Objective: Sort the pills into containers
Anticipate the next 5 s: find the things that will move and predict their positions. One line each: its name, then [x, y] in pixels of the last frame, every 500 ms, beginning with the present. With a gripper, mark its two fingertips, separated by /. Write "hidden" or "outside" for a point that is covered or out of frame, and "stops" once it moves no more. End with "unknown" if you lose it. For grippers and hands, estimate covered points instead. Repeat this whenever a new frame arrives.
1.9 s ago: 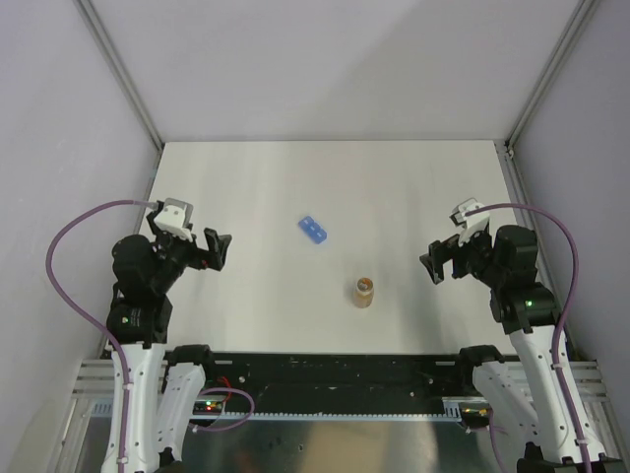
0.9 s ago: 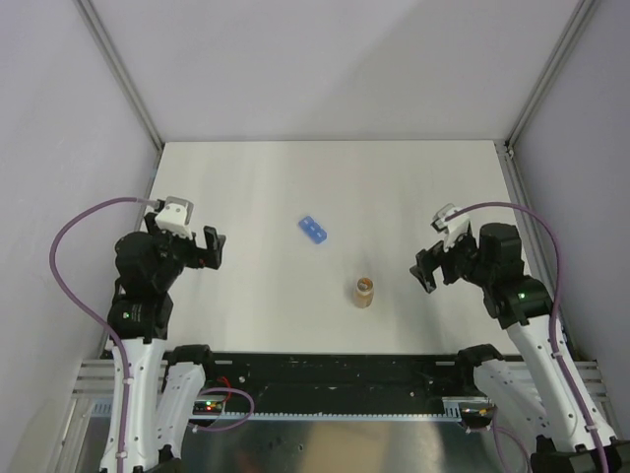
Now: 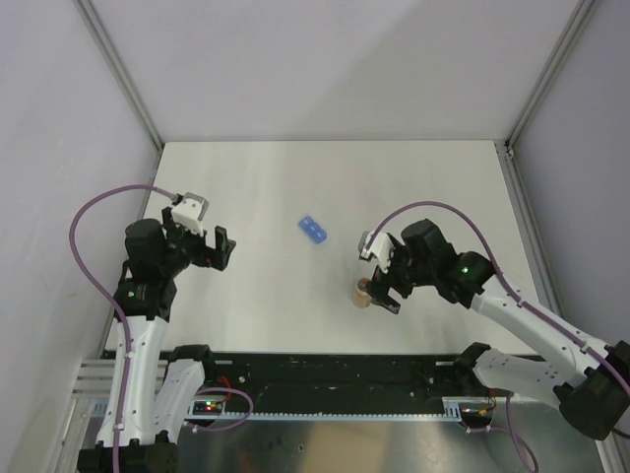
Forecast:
blue pill organizer: [313, 230] [313, 230] [313, 230] [313, 230] [313, 230] [313, 230] [312, 230] [311, 228] [319, 240] [328, 253] [334, 262]
robot's left gripper: [200, 229]/[234, 241] [200, 229]/[233, 242] [204, 230]/[235, 243] [202, 229]/[234, 243] [202, 232]/[234, 246] [203, 232]/[234, 247] [203, 233]/[235, 247] [221, 229]/[249, 247] [279, 217]/[296, 251] [308, 235]/[316, 270] [318, 247]/[322, 266]
robot's right gripper: [372, 301]/[384, 268] [361, 299]/[371, 268] [334, 272]/[347, 244] [301, 245]/[319, 224] [308, 242]/[326, 224] [313, 242]/[330, 226] [317, 239]/[325, 231] [320, 240]/[327, 230] [338, 264]/[339, 251] [345, 273]/[345, 259] [345, 273]/[345, 260]

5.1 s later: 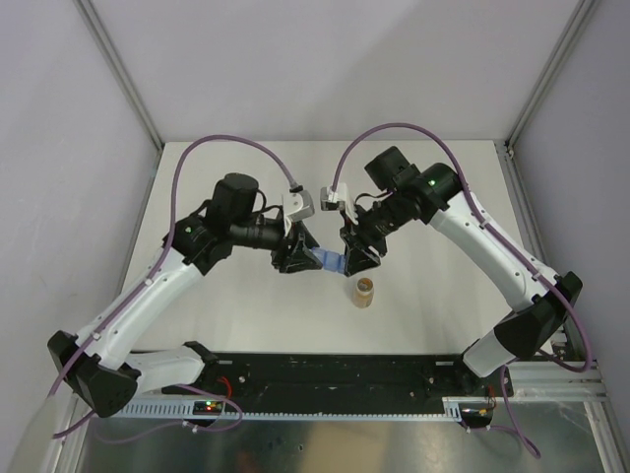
blue pill organizer: [334, 262] [338, 264] [340, 267] [338, 269] [336, 270] [338, 272] [342, 264] [338, 254] [322, 253] [323, 258] [324, 260]
robot's left gripper: [319, 248]/[323, 265] [324, 254]/[326, 267] [328, 255]/[331, 266] [325, 243]/[332, 257] [320, 229]/[332, 248] [313, 224]/[328, 242] [291, 209]/[309, 229] [256, 199]/[281, 220] [241, 202]/[269, 224] [240, 207]/[268, 230] [241, 208]/[269, 231]
robot's right gripper: [346, 273]/[345, 259] [349, 276]/[349, 262] [353, 278]/[353, 263] [350, 277]/[350, 261] [347, 280]/[347, 265] [350, 282]/[350, 267] [354, 275]/[356, 259] [351, 264]/[354, 248] [333, 262]/[336, 249] [332, 266]/[336, 255] [334, 268]/[338, 257]

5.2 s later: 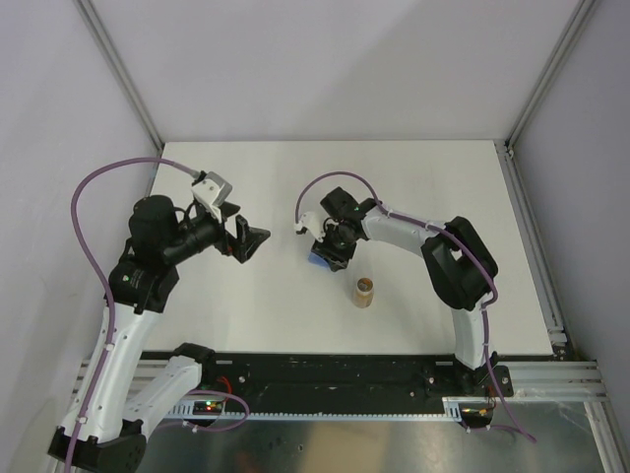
clear pill bottle: [363, 293] [363, 293] [363, 293] [363, 293] [363, 293] [363, 293] [363, 293] [363, 292] [363, 288] [348, 255] [339, 231]
robot's left gripper: [241, 208]/[269, 231] [241, 210]/[269, 232] [240, 210]/[268, 233] [241, 213]/[268, 236] [240, 215]/[267, 238] [239, 215]/[267, 238] [239, 216]/[267, 238] [240, 216]/[267, 239] [243, 217]/[269, 241] [277, 225]/[297, 252] [316, 215]/[332, 248]
robot's right gripper: [334, 268]/[338, 257] [334, 274]/[341, 254] [342, 260]/[351, 234] [363, 279]/[375, 254] [362, 289]/[373, 265] [361, 296]/[370, 273] [359, 295]/[367, 277] [360, 294]/[366, 279] [361, 292]/[366, 280] [349, 258]/[353, 244] [342, 225]/[347, 211]

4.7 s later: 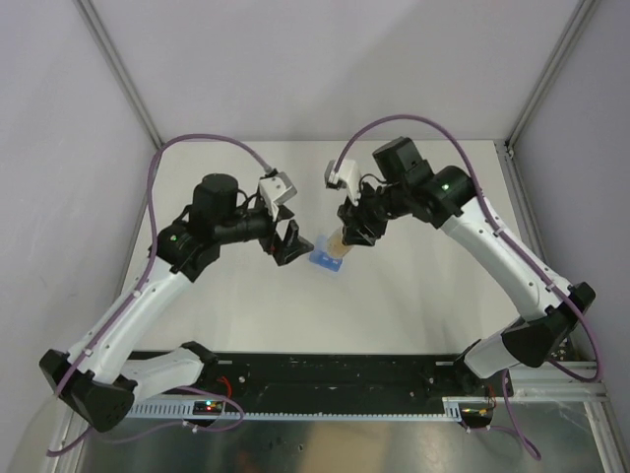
clear pill bottle: [341, 241] [338, 226] [339, 222] [341, 220] [341, 220] [342, 219] [344, 227] [347, 236] [342, 226] [332, 211] [332, 212]
robot's left gripper: [295, 217]/[313, 246] [323, 218]/[338, 251] [326, 208]/[342, 243] [330, 206]/[345, 239] [334, 211]/[347, 240] [338, 218]/[347, 237] [343, 228]/[350, 247] [348, 246]/[352, 265] [336, 230]/[345, 249] [323, 215]/[335, 233] [323, 215]/[336, 232]
robot's right gripper: [344, 240]/[349, 226] [342, 224]/[347, 211] [345, 223]/[349, 211] [349, 217]/[352, 207] [349, 217]/[352, 207] [351, 215]/[354, 205] [352, 223]/[354, 211] [357, 242]/[357, 223] [356, 232]/[360, 201] [340, 209]/[349, 190] [337, 205]/[341, 197]

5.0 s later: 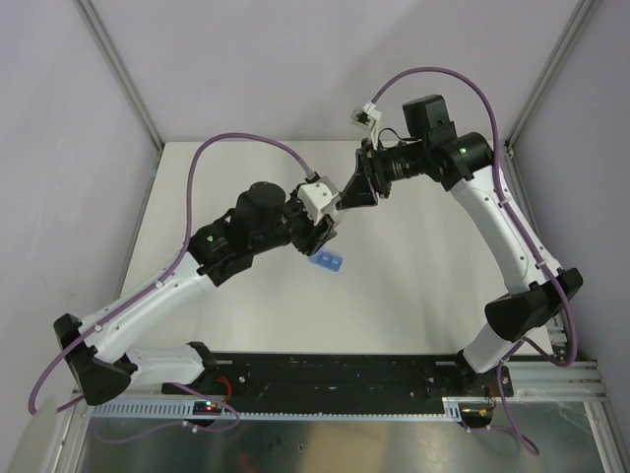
clear pill bottle: [332, 212] [337, 221] [341, 229] [343, 233] [337, 221] [332, 217] [335, 226] [342, 243] [342, 237] [339, 222] [329, 214]
robot's left gripper: [323, 215]/[336, 232] [332, 226]/[341, 245] [345, 257]/[345, 276] [336, 237]/[342, 257] [325, 222]/[336, 241] [320, 217]/[332, 235] [327, 225]/[337, 244] [342, 255]/[343, 275] [338, 243]/[343, 263] [328, 224]/[338, 244] [318, 213]/[330, 232]
robot's right gripper: [337, 205]/[341, 197] [344, 217]/[345, 206] [353, 251]/[351, 228] [356, 238]/[359, 201] [340, 209]/[350, 186] [338, 212]/[342, 201] [343, 219]/[344, 208] [354, 249]/[352, 227] [356, 252]/[355, 208] [343, 210]/[354, 180] [336, 213]/[343, 194]

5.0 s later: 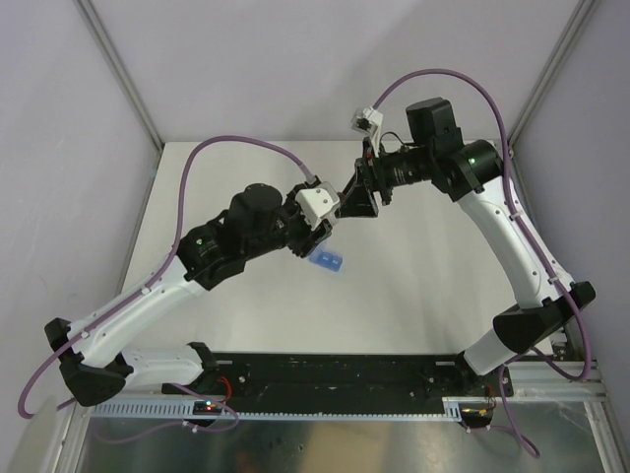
clear pill bottle: [329, 214] [329, 215] [338, 238] [341, 246] [341, 247] [341, 242] [339, 234] [335, 224] [329, 217] [328, 216] [337, 236]
robot's left gripper: [318, 213]/[330, 232] [320, 215]/[332, 234] [339, 245]/[343, 265] [341, 255]/[343, 274] [341, 255]/[343, 275] [340, 254]/[342, 274] [333, 239]/[339, 259] [325, 226]/[335, 247] [318, 217]/[331, 236] [318, 216]/[330, 236] [336, 242]/[341, 262]
robot's right gripper: [336, 213]/[342, 195] [338, 212]/[341, 201] [351, 238]/[350, 222] [354, 246]/[352, 228] [355, 247]/[353, 228] [352, 255]/[350, 218] [355, 244]/[358, 207] [351, 213]/[360, 182] [338, 215]/[344, 193] [336, 215]/[339, 205] [350, 235]/[349, 219]

